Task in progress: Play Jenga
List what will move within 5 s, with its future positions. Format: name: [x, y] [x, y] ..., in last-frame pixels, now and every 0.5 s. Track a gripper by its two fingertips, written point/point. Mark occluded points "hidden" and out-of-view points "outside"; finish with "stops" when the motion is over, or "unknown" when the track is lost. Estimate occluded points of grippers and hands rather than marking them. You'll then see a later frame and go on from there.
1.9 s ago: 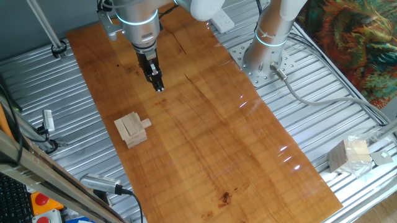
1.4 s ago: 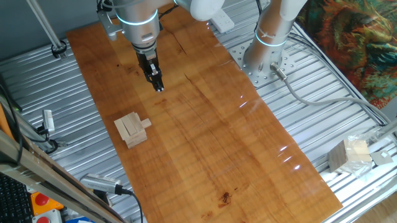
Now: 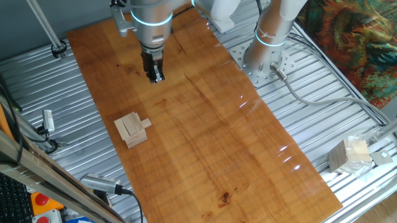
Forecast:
gripper: [153, 84]/[152, 81] [152, 82]/[152, 82] [150, 83]/[150, 83] [147, 97]/[147, 97] [144, 111]/[144, 111] [146, 113]/[146, 113] [147, 112]/[147, 112] [147, 117]/[145, 112] [148, 118]/[145, 113] [148, 122]/[144, 113] [146, 125]/[142, 116]

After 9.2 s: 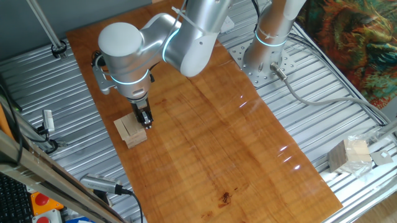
gripper: [145, 124]/[144, 121] [147, 127]/[143, 118] [148, 130]/[142, 117] [148, 130]/[142, 118] [148, 130]/[142, 118] [149, 132]/[143, 119] [151, 130]/[144, 118] [151, 130]/[145, 119] [150, 127]/[147, 122] stops

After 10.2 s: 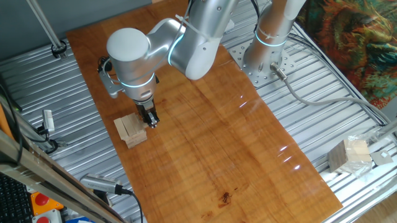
wooden Jenga block: [143, 126] [144, 125] [145, 124] [146, 124] [147, 124] [148, 123] [150, 122] [152, 120] [154, 119] [159, 115] [160, 114]
gripper: [151, 125]/[149, 121] [152, 124]/[149, 120] [153, 124]/[150, 119] [154, 123]/[152, 118] [155, 123]/[152, 119] [157, 123]/[154, 118] [158, 122]/[155, 117] [159, 121]/[157, 117] [163, 118]/[160, 114] [167, 115]/[164, 111] [170, 112]/[167, 108]

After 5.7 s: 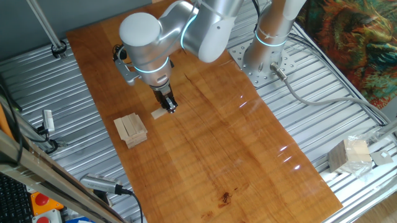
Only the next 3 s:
gripper: [170, 111]/[167, 107] [170, 111]/[167, 107] [171, 112]/[166, 105] [171, 113]/[166, 105] [169, 110]/[167, 106] [165, 109]/[165, 109] [156, 107]/[156, 107]

